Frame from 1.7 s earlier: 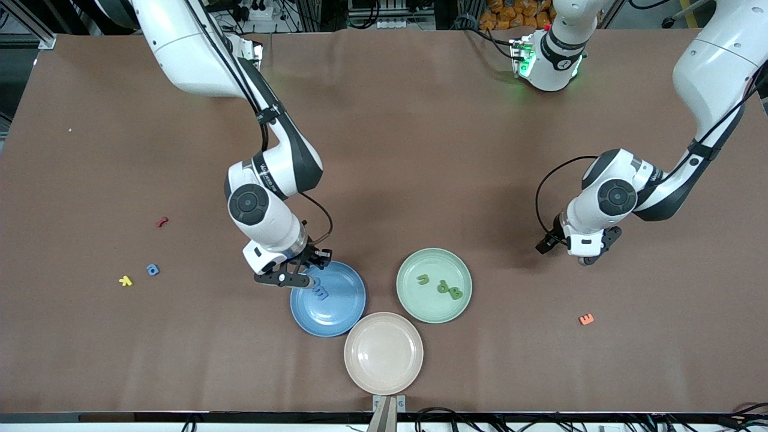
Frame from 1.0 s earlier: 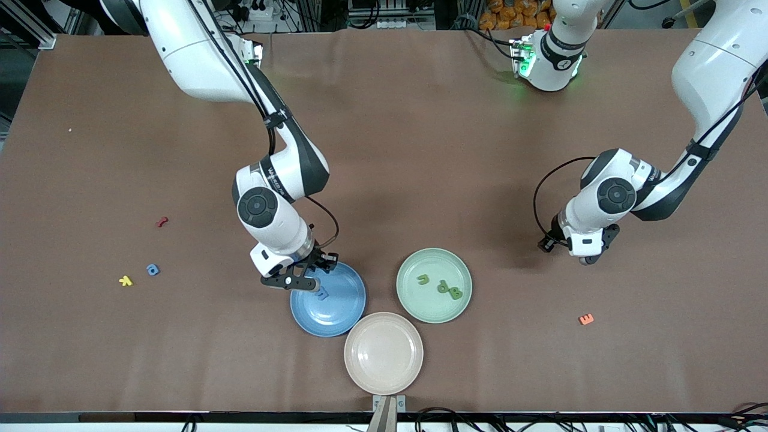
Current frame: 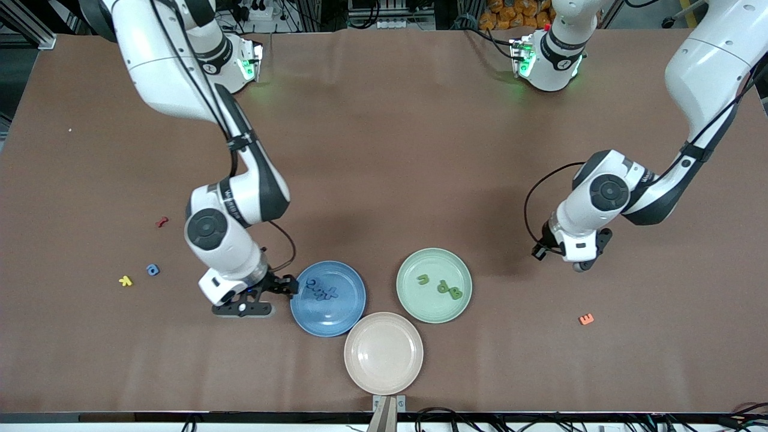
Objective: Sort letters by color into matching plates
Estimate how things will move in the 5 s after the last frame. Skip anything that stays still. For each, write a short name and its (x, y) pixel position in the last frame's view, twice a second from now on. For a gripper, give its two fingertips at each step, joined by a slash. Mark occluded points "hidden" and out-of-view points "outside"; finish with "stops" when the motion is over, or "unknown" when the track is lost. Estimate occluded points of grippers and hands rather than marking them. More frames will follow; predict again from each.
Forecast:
green letter N: hidden hidden hidden (450, 288) (430, 287) (410, 287) stops
robot's left gripper: (536, 251)/(538, 248) (501, 263)/(503, 261) (471, 274)/(472, 271) (448, 283)/(449, 280) (435, 286)/(440, 275) (446, 297)/(459, 272) (481, 302)/(500, 277) (526, 290)/(553, 268) (560, 265)/(593, 251) (542, 230)/(575, 218) (539, 208)/(573, 203)
robot's right gripper: (257, 296)/(289, 296) (205, 309)/(239, 300) (144, 312)/(178, 299) (136, 296)/(167, 286) (129, 286)/(159, 279) (138, 279)/(166, 273) (140, 273)/(167, 268) (143, 272)/(167, 267) (146, 271)/(166, 267) (149, 271)/(162, 269) (151, 271)/(160, 270)

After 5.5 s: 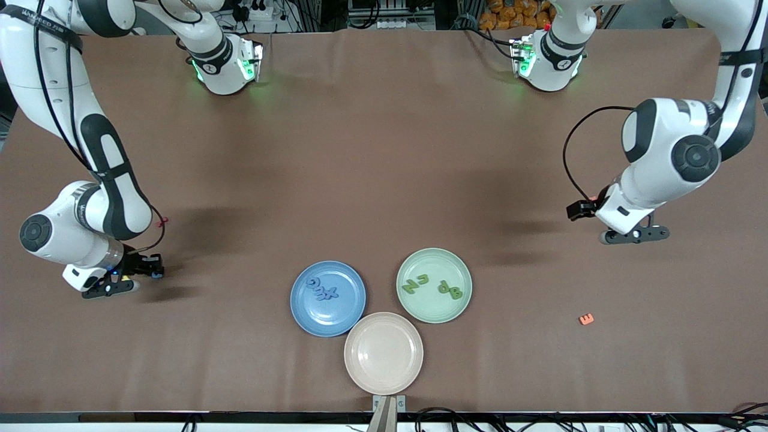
blue letter g: (157, 274) (175, 281) hidden hidden hidden hidden hidden hidden (330, 282) stops
robot's left gripper: (574, 218)/(609, 215) (622, 218)/(663, 212) (642, 188)/(690, 189) (653, 154)/(703, 155) (657, 154)/(706, 154) (658, 159)/(708, 158) (657, 161)/(706, 160) (655, 165)/(704, 165) stops
robot's right gripper: (153, 273)/(162, 271) (169, 281)/(178, 279) (217, 277)/(227, 277) (290, 261)/(300, 262) (309, 263)/(319, 264) (317, 280)/(327, 281) (301, 288)/(330, 289) (245, 311)/(278, 307) (176, 324)/(210, 317) (136, 308)/(171, 303) (80, 258)/(119, 253)

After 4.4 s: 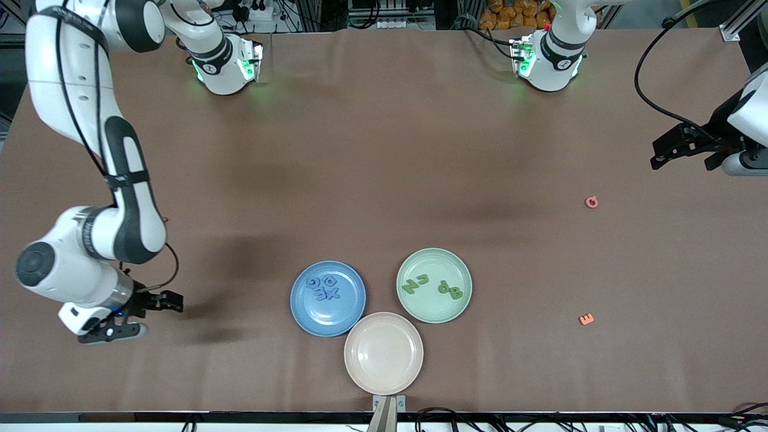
robot's left gripper: (654, 166)/(704, 167) (654, 167)/(703, 167) (657, 169)/(707, 169) (662, 169)/(712, 170) (663, 171)/(714, 171) (663, 171)/(713, 172) (654, 173)/(704, 174) (654, 176)/(703, 176) (647, 183)/(694, 183) (651, 184)/(699, 183) (653, 184)/(700, 183)
robot's right gripper: (145, 315)/(180, 309) (85, 269)/(124, 264) (74, 210)/(113, 206) (66, 168)/(107, 164) (55, 148)/(100, 146) (53, 157)/(101, 154) (55, 173)/(103, 171) (48, 173)/(96, 171) (46, 173)/(94, 171) (28, 165)/(80, 165) (17, 156)/(70, 156)

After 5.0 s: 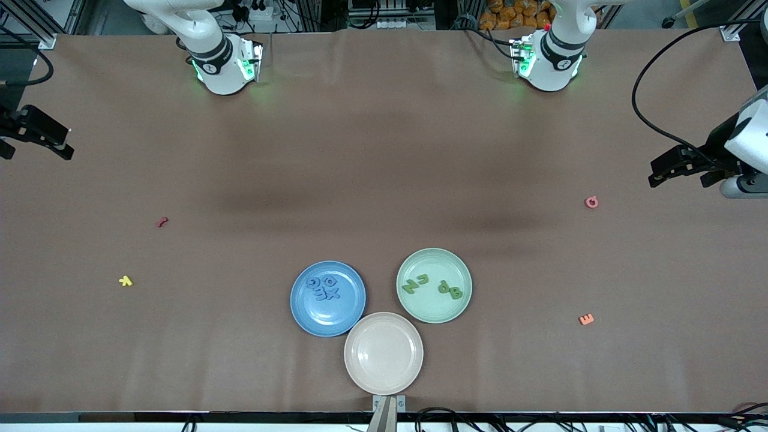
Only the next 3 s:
robot's left gripper: (653, 184)/(700, 183) (654, 187)/(701, 186) (654, 192)/(699, 190) (656, 193)/(701, 191) (659, 183)/(707, 180) (636, 168)/(684, 166) (640, 168)/(689, 165)

